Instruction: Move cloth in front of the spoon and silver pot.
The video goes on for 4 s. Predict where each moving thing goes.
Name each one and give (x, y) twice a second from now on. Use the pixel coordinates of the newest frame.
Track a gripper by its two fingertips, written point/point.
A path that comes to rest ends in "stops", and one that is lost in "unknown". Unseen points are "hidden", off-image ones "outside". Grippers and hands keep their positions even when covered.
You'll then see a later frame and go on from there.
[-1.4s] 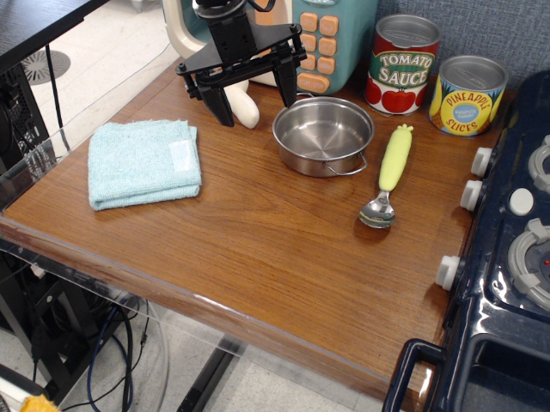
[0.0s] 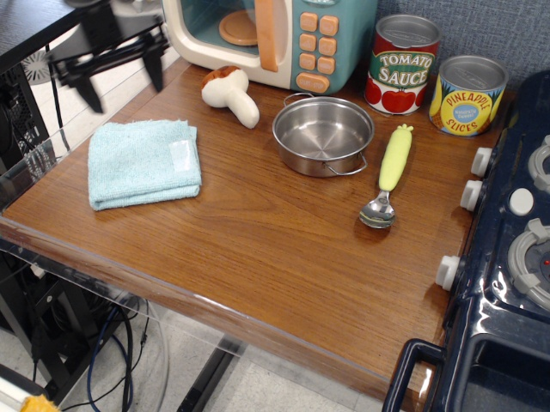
light blue cloth: (143, 164) (143, 164) (145, 166) (165, 185) (213, 222) (270, 263) (290, 275) (298, 279) (297, 279)
black robot gripper: (99, 112)/(159, 91) (83, 155)/(142, 137) (87, 180)/(144, 163) (107, 205)/(165, 188) (149, 238)/(212, 225) (200, 269)/(268, 264) (223, 270)/(295, 267) (223, 249)/(298, 244) (207, 216)/(285, 207)

